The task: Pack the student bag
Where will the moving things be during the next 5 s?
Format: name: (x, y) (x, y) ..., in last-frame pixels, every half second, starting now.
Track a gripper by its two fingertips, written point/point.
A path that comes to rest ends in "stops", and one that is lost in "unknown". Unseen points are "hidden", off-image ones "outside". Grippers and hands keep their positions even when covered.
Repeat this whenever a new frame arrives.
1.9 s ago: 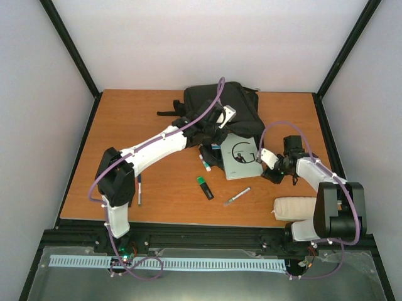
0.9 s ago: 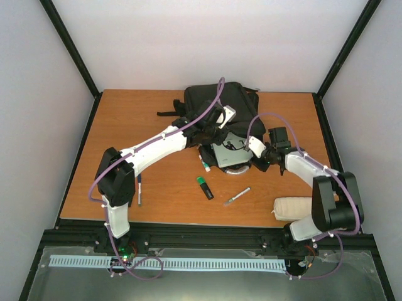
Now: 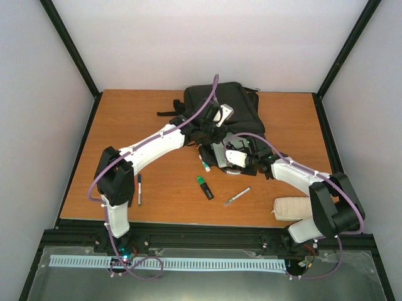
pale grey-green book: (230, 144) hidden hidden hidden hidden (225, 130) hidden hidden hidden hidden hidden
robot's left gripper: (225, 131)/(225, 131) (225, 130)/(225, 130) (224, 130)/(224, 130) (224, 130)/(224, 130) (223, 128)/(223, 128) (223, 137)/(223, 137) (214, 146)/(231, 157) (194, 133)/(213, 146) (184, 140)/(206, 150) (175, 131)/(199, 140) (175, 131)/(199, 140)
robot's right gripper: (238, 164)/(239, 158) (235, 158)/(236, 152) (231, 148)/(232, 144) (229, 148)/(231, 141) (231, 166)/(233, 157) (237, 166)/(240, 160) (242, 157)/(250, 146) (267, 157)/(280, 142) (284, 199)/(286, 189) (292, 220)/(292, 208) (291, 210)/(293, 195)

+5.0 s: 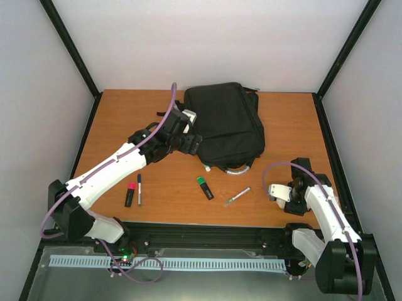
cream pencil case: (306, 203) (303, 193) (299, 184) (298, 178) (302, 183) (302, 189) (303, 188) (308, 185) (314, 180) (313, 170) (305, 167)
robot's left gripper: (175, 131)/(199, 140) (176, 131)/(200, 141) (177, 132)/(200, 142) (178, 132)/(201, 142) (179, 133)/(202, 142) (179, 133)/(202, 143) (181, 134)/(203, 144) (182, 136)/(204, 146) stops
robot's right gripper: (291, 211)/(293, 196) (286, 185)/(289, 179) (274, 168)/(282, 161) (286, 171)/(297, 162) (295, 181)/(307, 173) (298, 187)/(311, 176) (301, 200)/(312, 191) (300, 202)/(314, 192) (312, 193)/(324, 185) (320, 184)/(324, 181) (300, 182)/(304, 180)

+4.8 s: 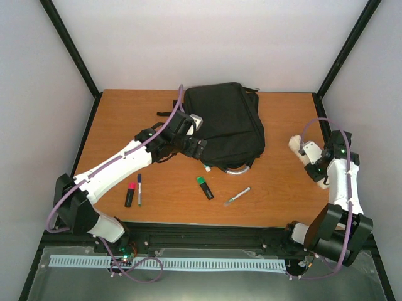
cream pencil case: (310, 162) (299, 175) (301, 177) (300, 163) (294, 150) (287, 145) (285, 143) (283, 142) (275, 140) (258, 146) (253, 145)
robot's left gripper: (183, 137)/(205, 147) (183, 138)/(205, 148) (183, 138)/(205, 148) (188, 140)/(208, 151) (214, 141)/(225, 153) (226, 153)/(234, 167) (223, 147)/(229, 160) (226, 153)/(228, 156) (230, 146)/(230, 146) (229, 128)/(229, 128) (229, 115)/(229, 115)
robot's right gripper: (312, 172)/(316, 169) (297, 186)/(302, 183) (298, 189)/(309, 184) (302, 178)/(306, 176) (284, 154)/(287, 153) (279, 155)/(282, 154) (279, 155)/(282, 155) (280, 153)/(282, 153) (272, 151)/(274, 151) (253, 156)/(255, 157) (250, 155)/(251, 156)

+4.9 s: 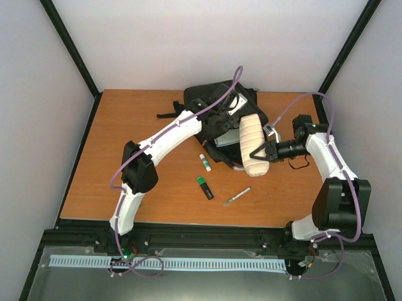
cream pencil case: (254, 145) (246, 147) (239, 150) (235, 140) (234, 139) (238, 146) (240, 149) (239, 145) (235, 135) (233, 130) (233, 129)
robot's right gripper: (250, 156)/(252, 156) (248, 168)/(249, 169) (237, 159)/(238, 160) (231, 144)/(232, 145) (232, 147)/(240, 148) (238, 159)/(249, 155) (247, 164)/(258, 153) (245, 181)/(250, 165) (246, 152)/(252, 140) (244, 152)/(251, 140) (244, 155)/(246, 152)

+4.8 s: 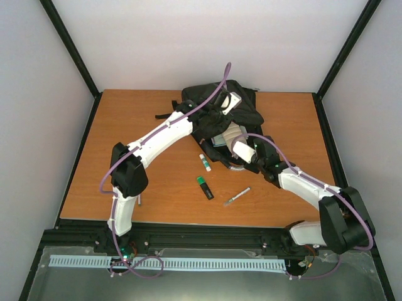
cream pencil case: (233, 130) (231, 126) hidden (231, 122) hidden hidden hidden hidden hidden hidden hidden
robot's left gripper: (228, 118)/(228, 118) (229, 118)/(229, 118) (229, 119)/(229, 119) (230, 120)/(230, 120) (234, 136)/(234, 136) (223, 139)/(234, 148) (190, 153)/(203, 160) (191, 157)/(202, 161) (199, 151)/(205, 153) (201, 153)/(201, 153) (200, 160)/(200, 160)
robot's right gripper: (245, 156)/(249, 149) (240, 150)/(240, 149) (235, 132)/(236, 130) (240, 147)/(243, 140) (253, 169)/(256, 161) (259, 136)/(267, 129) (231, 143)/(238, 137) (228, 134)/(236, 129) (230, 139)/(237, 134) stops

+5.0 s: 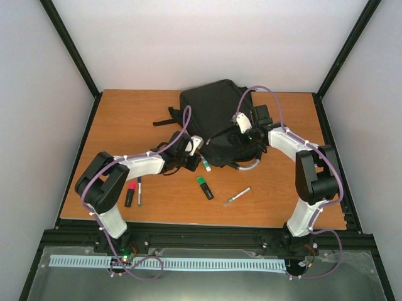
robot's left gripper: (201, 161)/(201, 161) (211, 167)/(211, 167) (220, 170)/(220, 170) (231, 172)/(231, 172) (236, 172)/(236, 173) (225, 160)/(241, 173) (208, 152)/(227, 164) (177, 158)/(196, 155) (194, 161)/(207, 155) (214, 162)/(223, 157) (225, 157)/(225, 157)
robot's right gripper: (230, 142)/(237, 137) (231, 143)/(237, 139) (230, 143)/(237, 139) (230, 144)/(236, 140) (236, 140)/(242, 136) (248, 129)/(267, 116) (254, 152)/(272, 137) (266, 149)/(282, 138) (252, 167)/(258, 161) (243, 169)/(248, 164) (241, 170)/(245, 165)

